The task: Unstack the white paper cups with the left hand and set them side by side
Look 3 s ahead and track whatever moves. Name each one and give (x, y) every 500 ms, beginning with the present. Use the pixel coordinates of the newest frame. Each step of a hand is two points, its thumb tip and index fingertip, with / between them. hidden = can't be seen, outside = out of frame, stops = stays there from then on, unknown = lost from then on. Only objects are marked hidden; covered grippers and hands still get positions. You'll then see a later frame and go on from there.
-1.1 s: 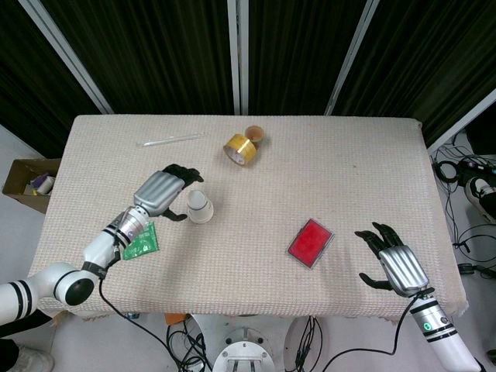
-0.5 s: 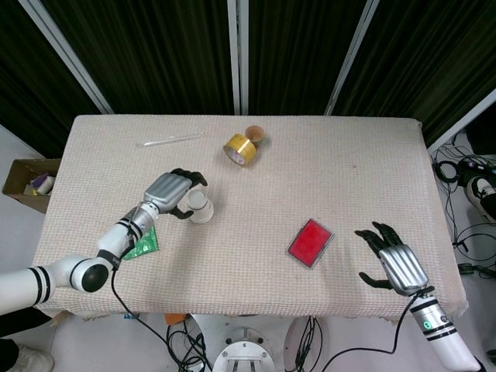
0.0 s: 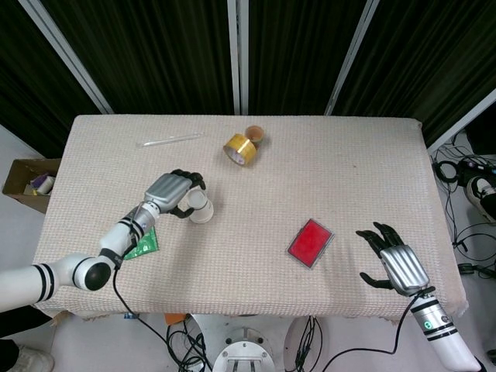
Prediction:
white paper cup: (199, 205) (198, 201) (183, 193) (165, 192) (174, 202) stops
left robot hand: (194, 209)/(205, 189) (192, 206)/(202, 186) (175, 199)/(186, 178) (159, 199)/(168, 177) (169, 208)/(178, 188) (172, 210)/(181, 192) (168, 209)/(176, 181)

